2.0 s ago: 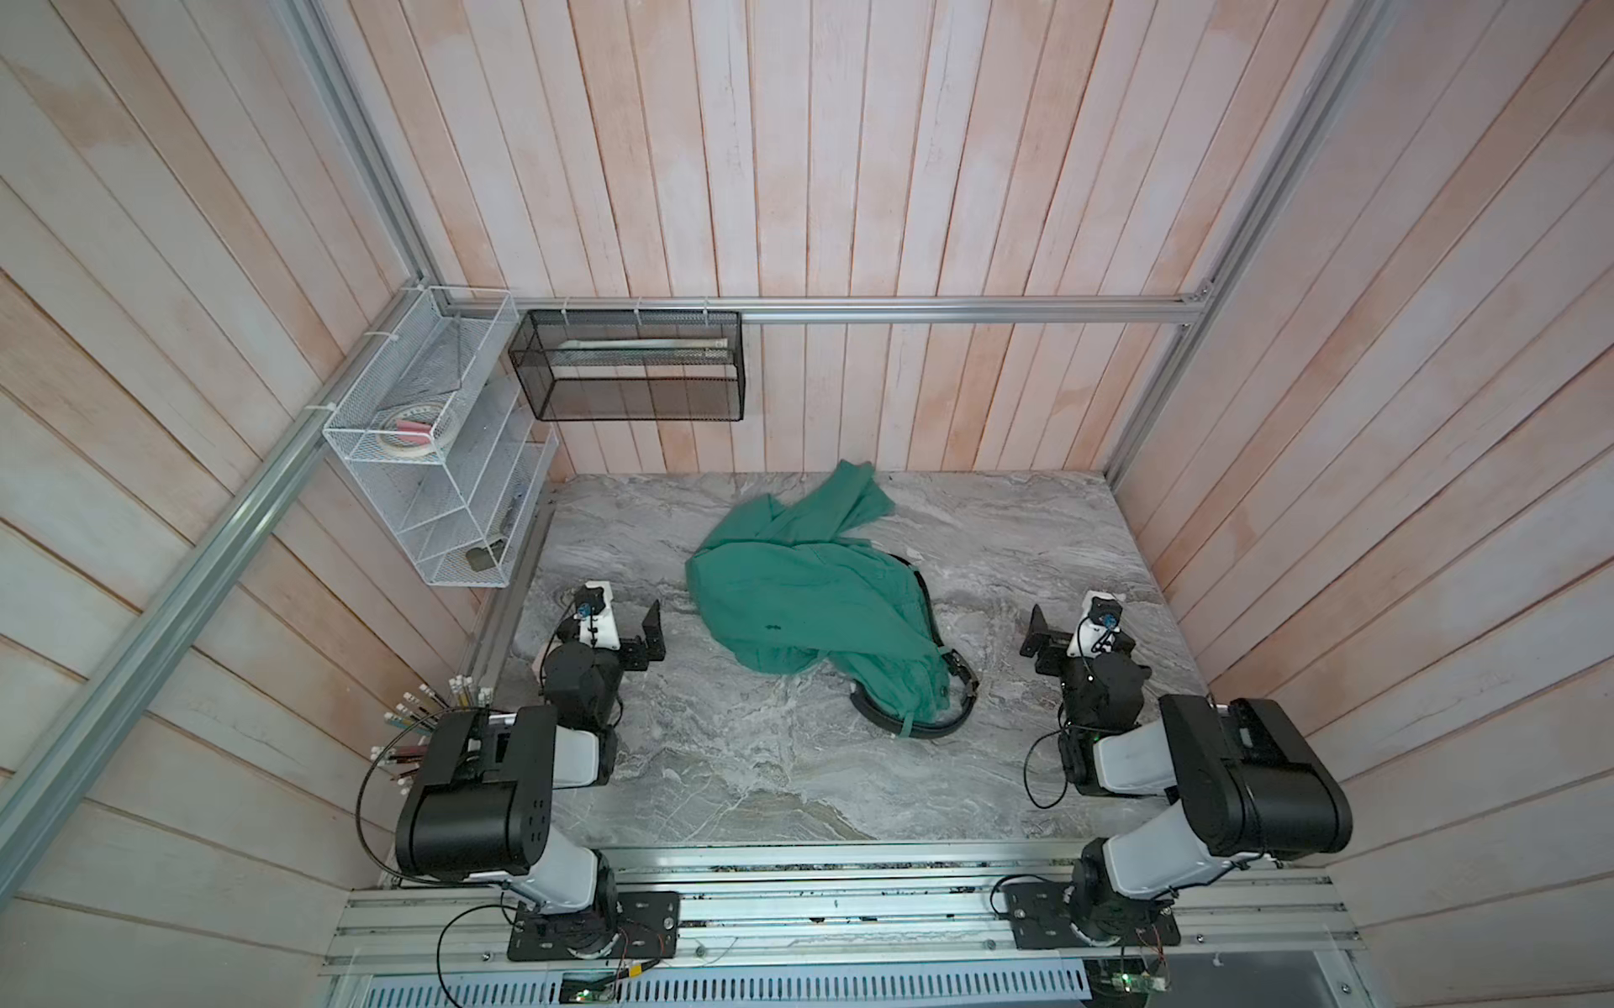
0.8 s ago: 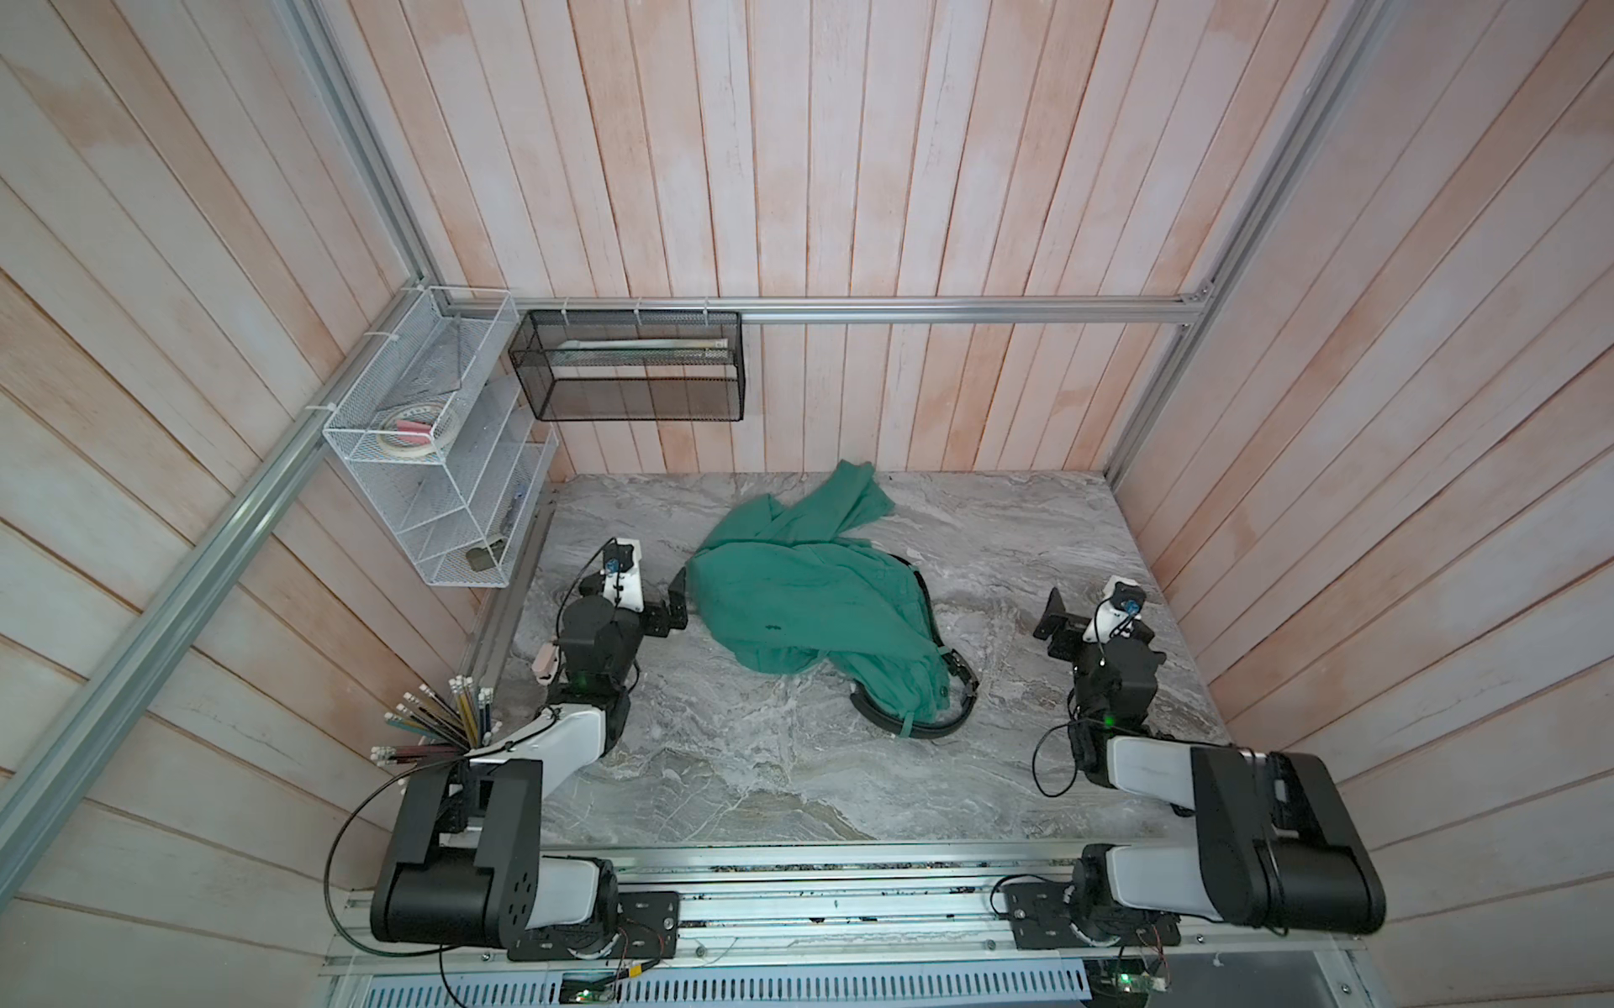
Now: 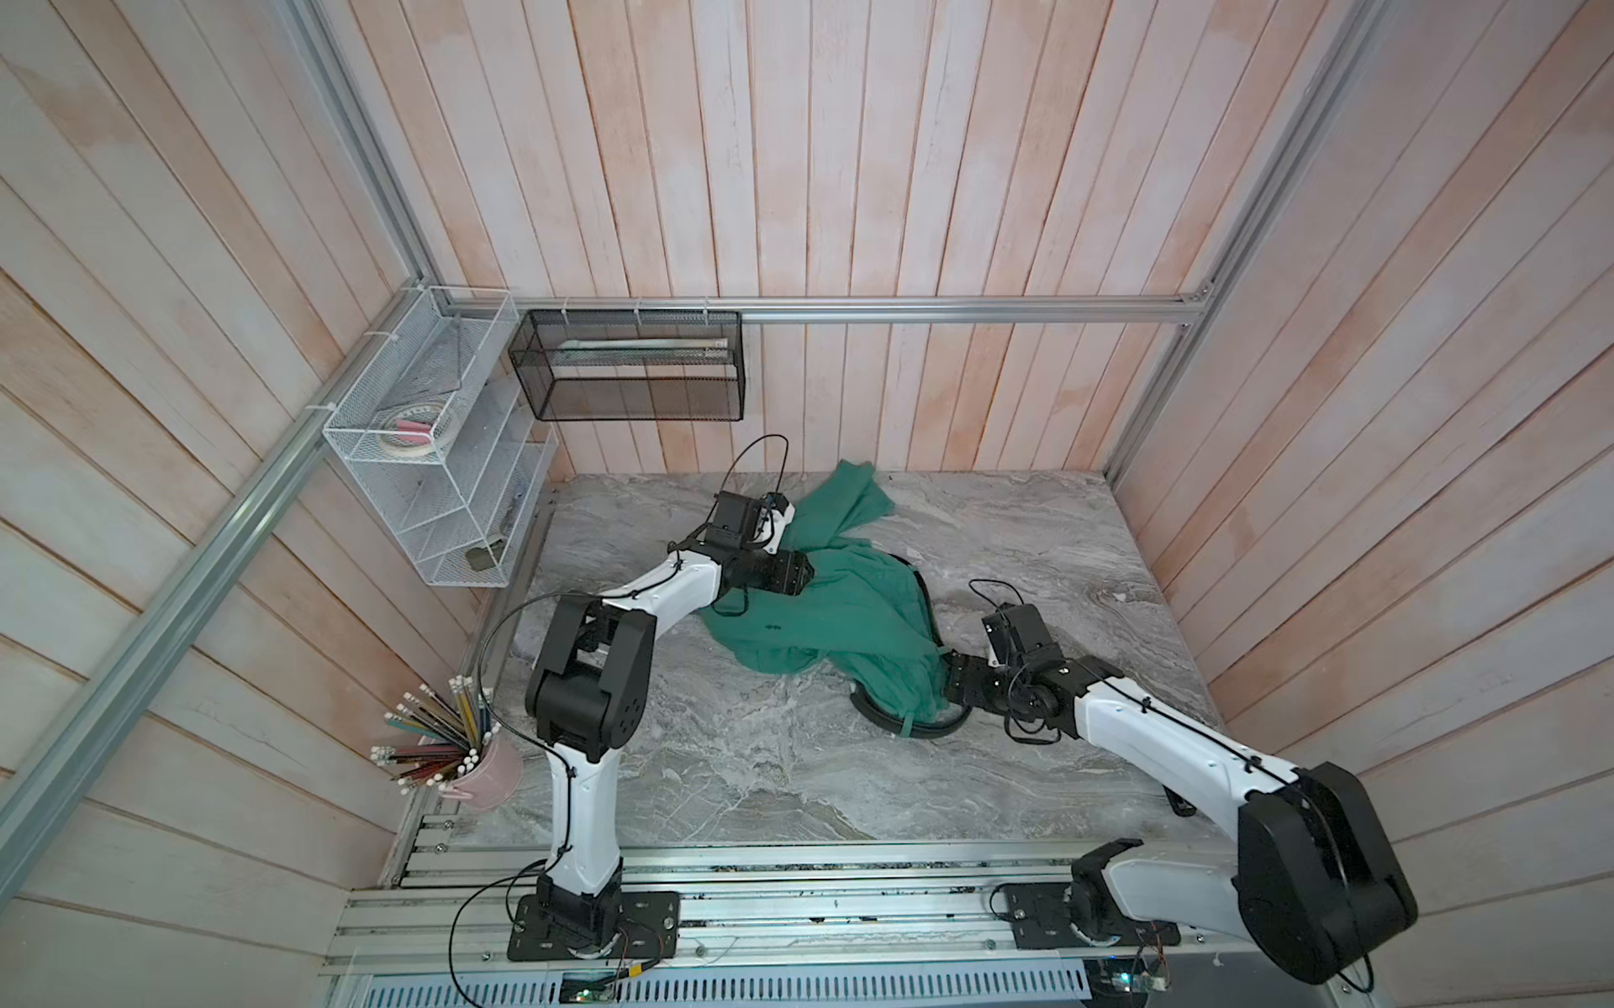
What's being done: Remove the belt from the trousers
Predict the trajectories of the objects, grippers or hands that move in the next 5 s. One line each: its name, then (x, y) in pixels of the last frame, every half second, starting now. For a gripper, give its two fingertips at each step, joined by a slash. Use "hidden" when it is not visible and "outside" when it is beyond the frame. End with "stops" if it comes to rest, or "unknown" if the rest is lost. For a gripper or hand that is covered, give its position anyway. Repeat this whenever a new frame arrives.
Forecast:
green trousers: (815, 595) (807, 617) (793, 622) (778, 626) (764, 630) (762, 632) (763, 634) (773, 629) (775, 628) (766, 631) (762, 639)
black belt: (915, 663) (913, 648) (886, 612) (859, 577) (832, 542) (834, 540) (835, 536) (853, 504) stops
robot's left gripper: (779, 568)/(813, 574) (756, 652)/(791, 651) (785, 674)/(818, 681) (757, 510)/(811, 532) (790, 502)/(837, 539) (801, 509)/(854, 522) (779, 567)/(822, 556) (743, 582)/(783, 557) (766, 499)/(822, 509) (792, 459)/(850, 473) (760, 554)/(807, 545)
robot's right gripper: (949, 681)/(995, 693) (967, 659)/(976, 660) (985, 476)/(996, 474) (891, 476)/(899, 468) (860, 509)/(866, 500) (864, 505)/(873, 498) (873, 509)/(883, 504) (925, 463)/(936, 463) (892, 451)/(903, 450) (873, 448)/(884, 446) (896, 450)/(906, 449)

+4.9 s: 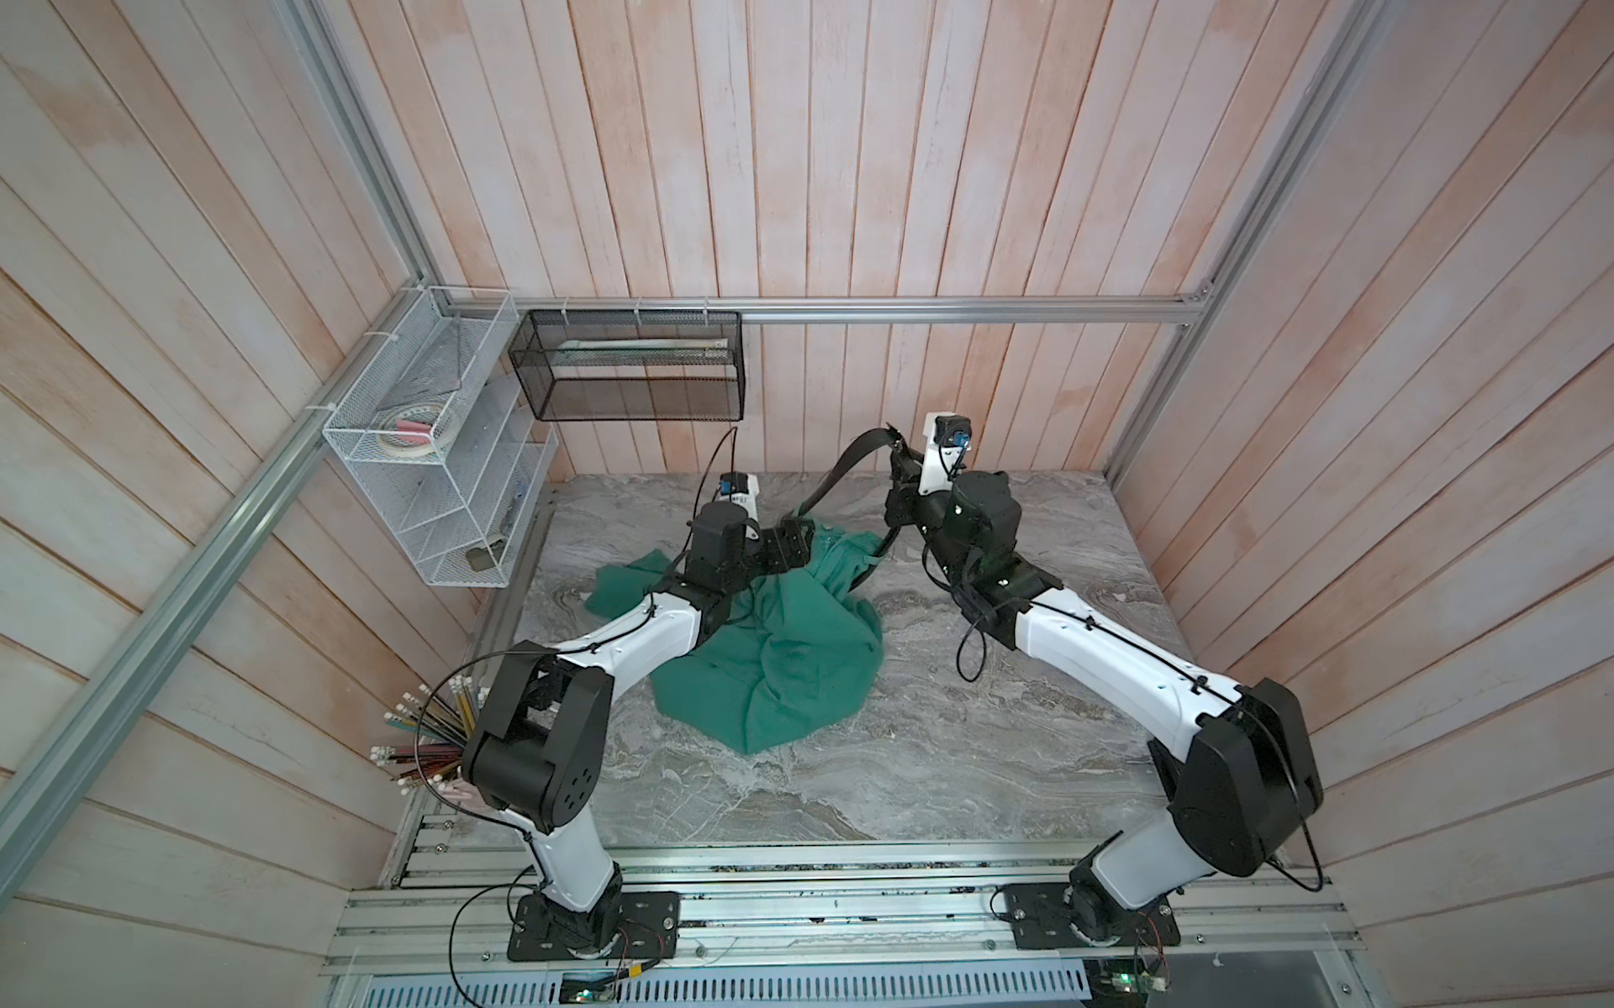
green trousers: (762, 638) (765, 647) (765, 652) (758, 649) (747, 657) (744, 660) (744, 661) (739, 665) stops
black belt: (850, 496) (840, 502) (832, 506) (818, 494) (829, 513) (835, 522) stops
robot's left gripper: (762, 533)/(811, 525) (759, 505)/(818, 513) (797, 472)/(804, 474) (779, 442)/(782, 443) (791, 474)/(793, 475) (800, 483)/(803, 484) (799, 490)/(802, 492) stops
robot's right gripper: (894, 451)/(905, 450) (868, 455)/(878, 453) (858, 479)/(868, 475) (857, 460)/(889, 444) (891, 448)/(926, 432) (852, 475)/(888, 456) (842, 489)/(866, 476) (835, 500)/(867, 481) (851, 500)/(873, 486) (845, 503)/(867, 489) (852, 502)/(856, 499)

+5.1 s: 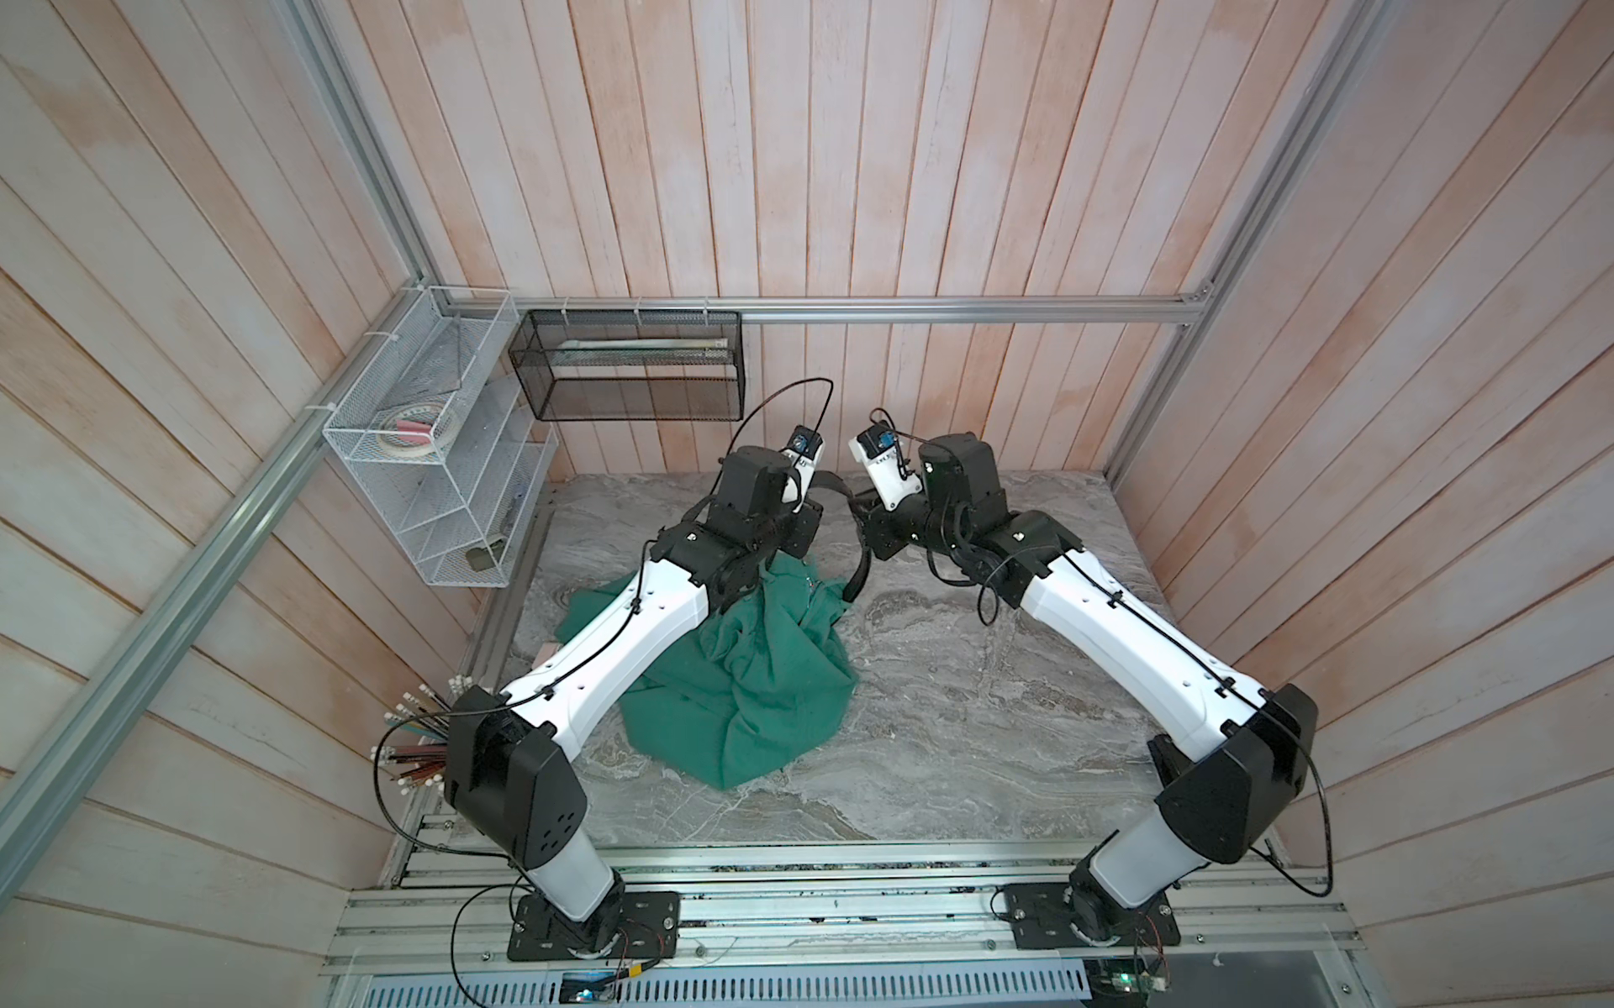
robot's right gripper: (850, 505)/(856, 500) (843, 512)/(857, 503) (843, 525)/(851, 520) (843, 526)/(849, 522) (843, 530)/(849, 526) (846, 538)/(857, 533) (857, 555)/(879, 543) (838, 544)/(867, 524) (827, 534)/(840, 524) (856, 483)/(865, 478) (859, 492)/(868, 486)

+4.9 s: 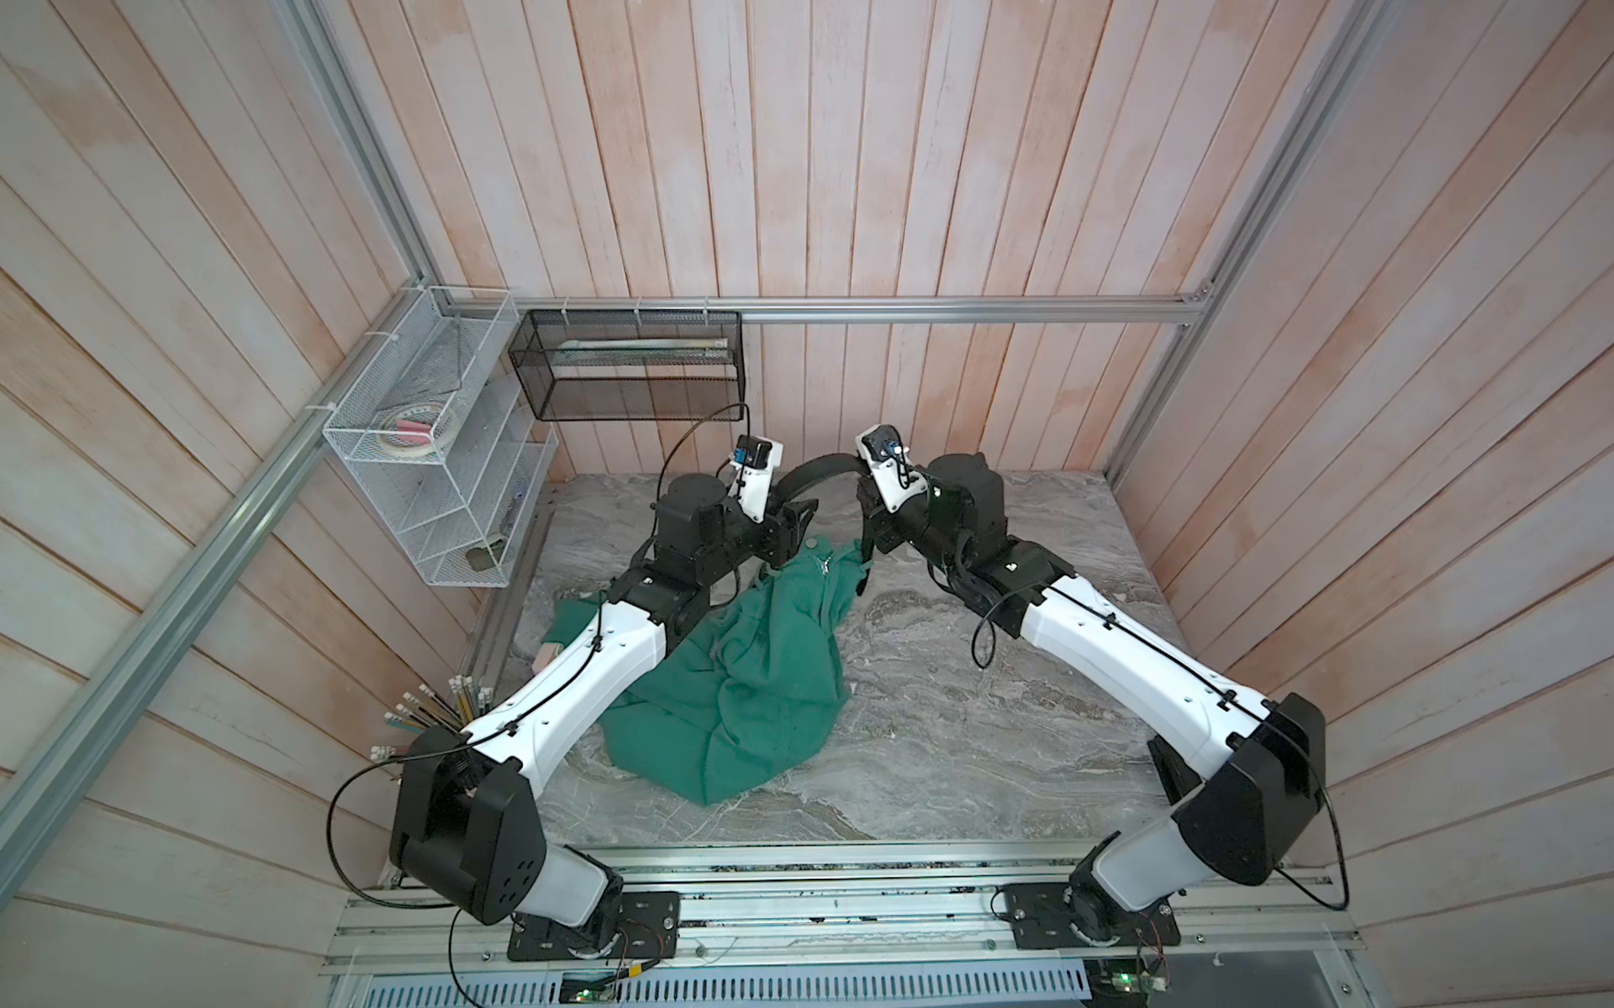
black belt: (820, 514) (827, 531) (825, 532) (825, 529) (825, 529) (823, 530) (820, 534) (822, 549) (817, 544) stops
robot's left gripper: (782, 490)/(816, 504) (812, 479)/(847, 503) (827, 497)/(830, 499) (824, 492)/(827, 493) (826, 494)/(828, 495) (825, 497)/(828, 498) (823, 495)/(826, 496) (817, 505)/(819, 505) (804, 487)/(806, 488) stops
robot's right gripper: (860, 481)/(869, 475) (859, 507)/(868, 501) (849, 504)/(873, 487) (857, 477)/(887, 460) (847, 494)/(873, 478) (854, 494)/(860, 491) (850, 498)/(854, 496) (844, 517)/(849, 514) (850, 542)/(856, 539) stops

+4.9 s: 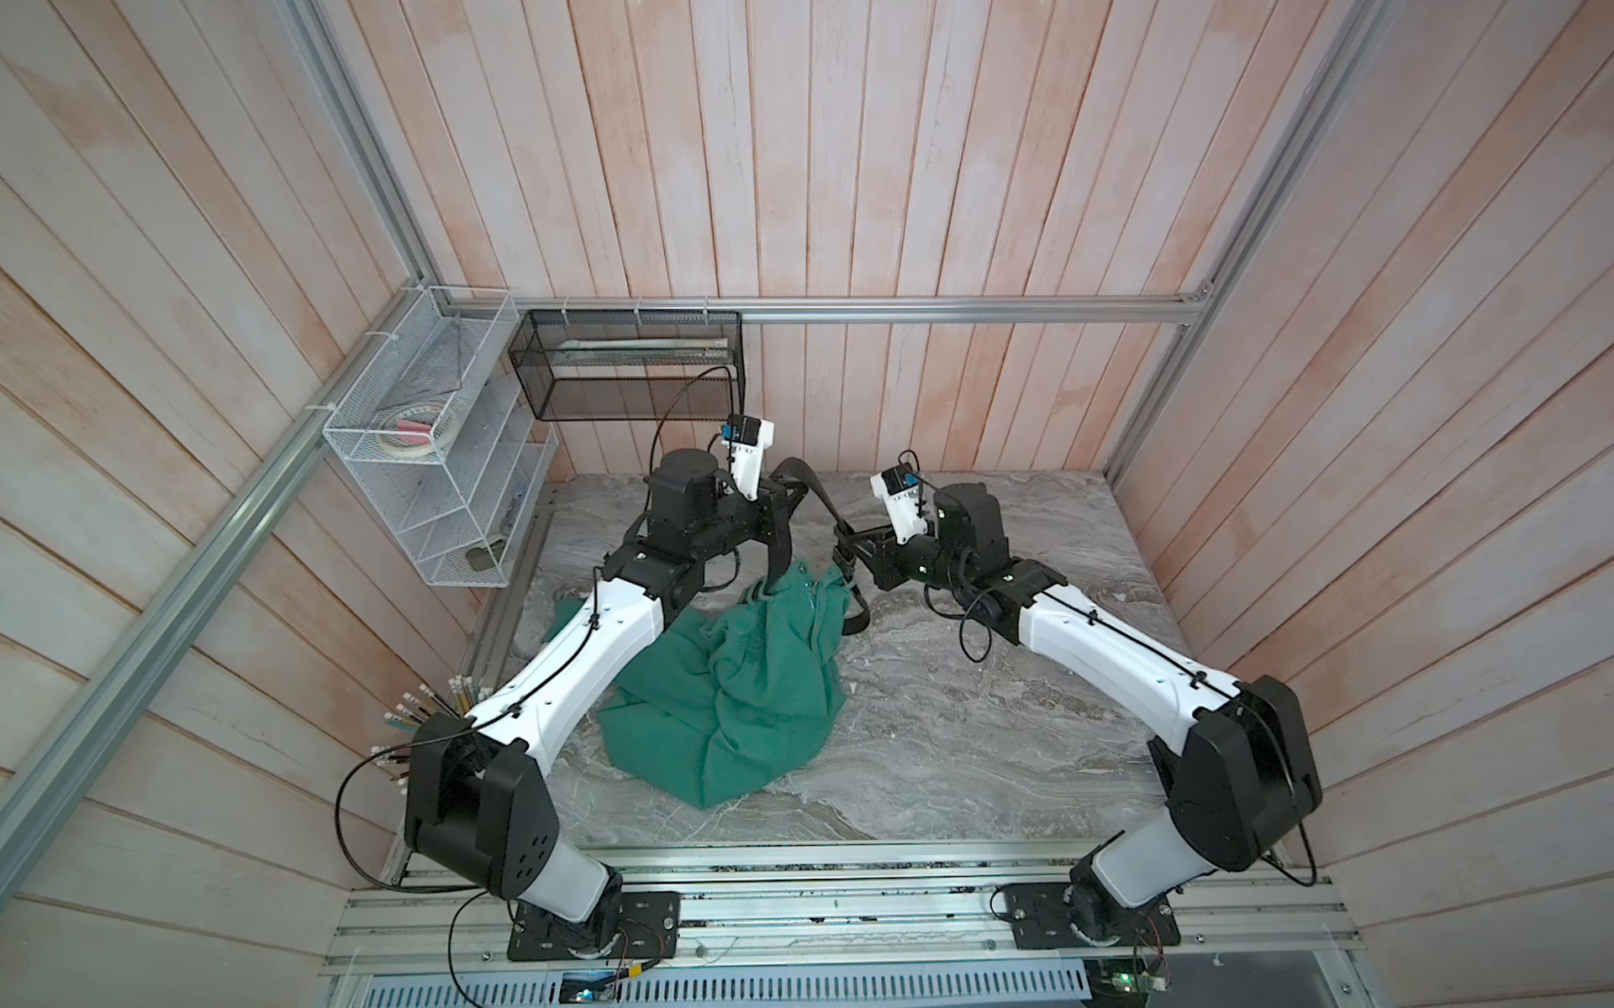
green trousers: (721, 688) (721, 686) (721, 685) (721, 685) (723, 681) (748, 672) stops
black belt: (817, 539) (808, 528) (807, 525) (805, 518) (810, 490) (844, 486) (868, 523) (862, 550) stops
robot's left gripper: (804, 485)/(806, 486) (798, 472)/(800, 472) (798, 469)/(800, 470) (797, 470)/(799, 470) (790, 490)/(792, 491) (783, 499)/(815, 511) (823, 456)/(859, 485) (840, 484)/(865, 511) (840, 500)/(844, 504) stops
robot's right gripper: (849, 542)/(856, 539) (843, 554)/(862, 547) (829, 554)/(853, 541) (825, 536)/(845, 525) (855, 481)/(863, 477) (892, 426)/(902, 421) (885, 506)/(893, 502) (882, 524)/(890, 519) (880, 524)/(888, 519) (877, 504)/(904, 491) (854, 501)/(882, 486)

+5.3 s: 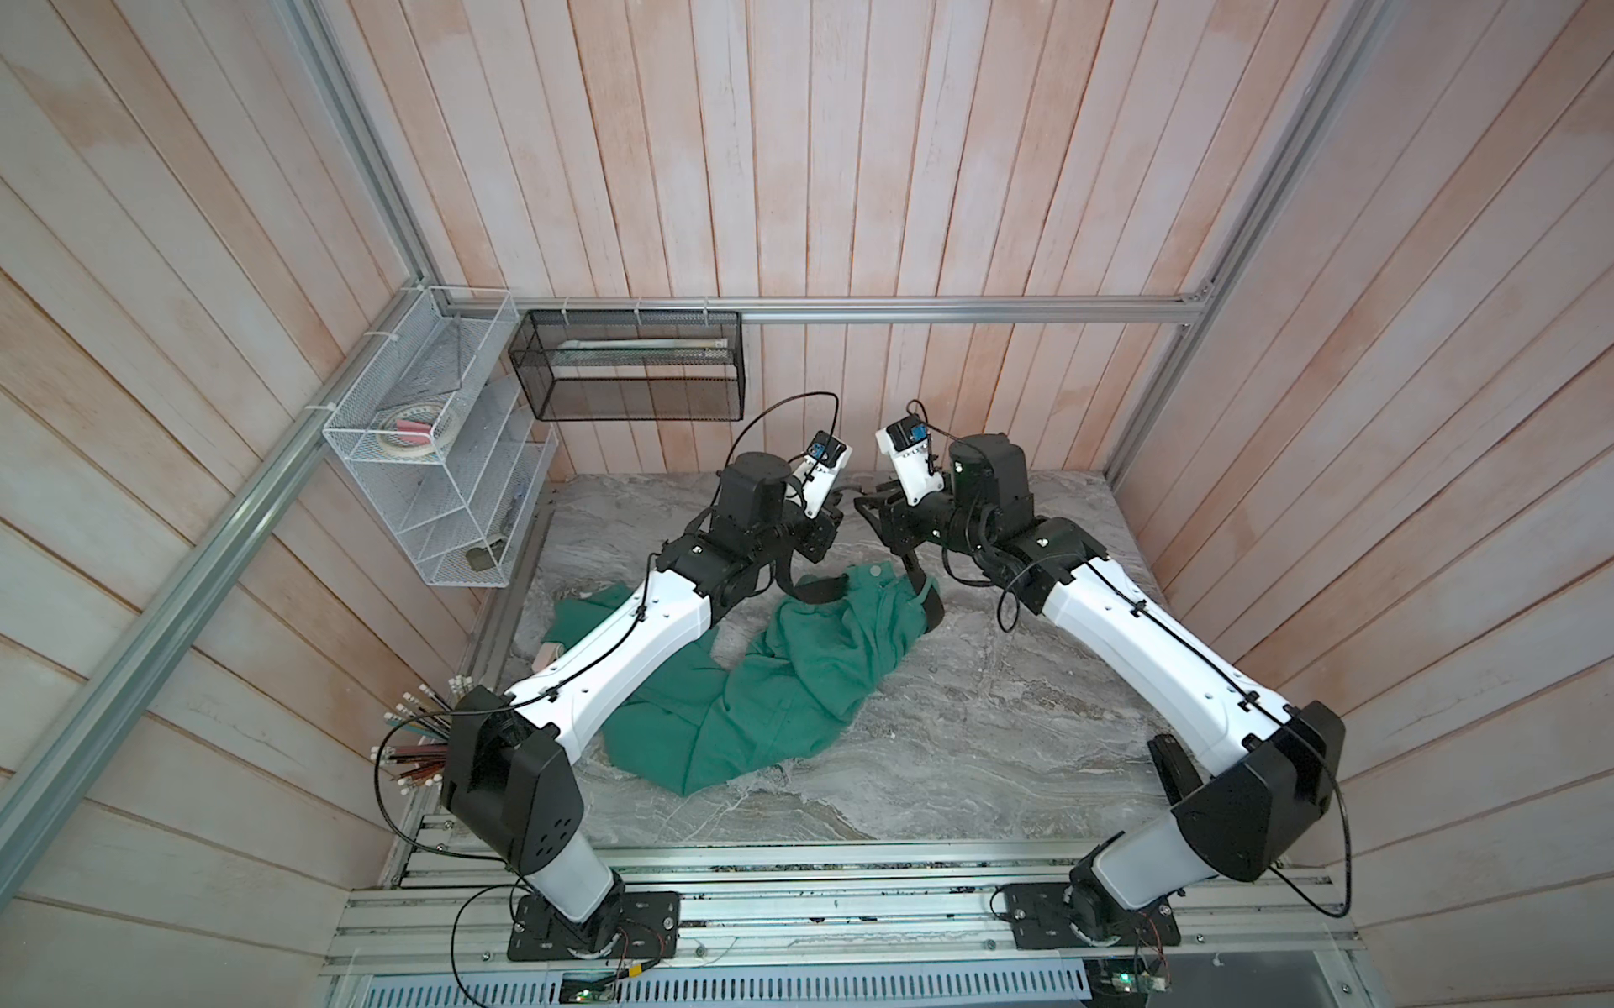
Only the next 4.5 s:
robot's right gripper: (855, 503)/(875, 491) (855, 498)/(866, 492) (856, 510)/(866, 504) (860, 514)/(865, 510) (865, 523)/(870, 520) (880, 550)/(890, 544) (878, 494)/(900, 484) (854, 494)/(880, 481) (863, 494)/(871, 489) (869, 511)/(874, 509)

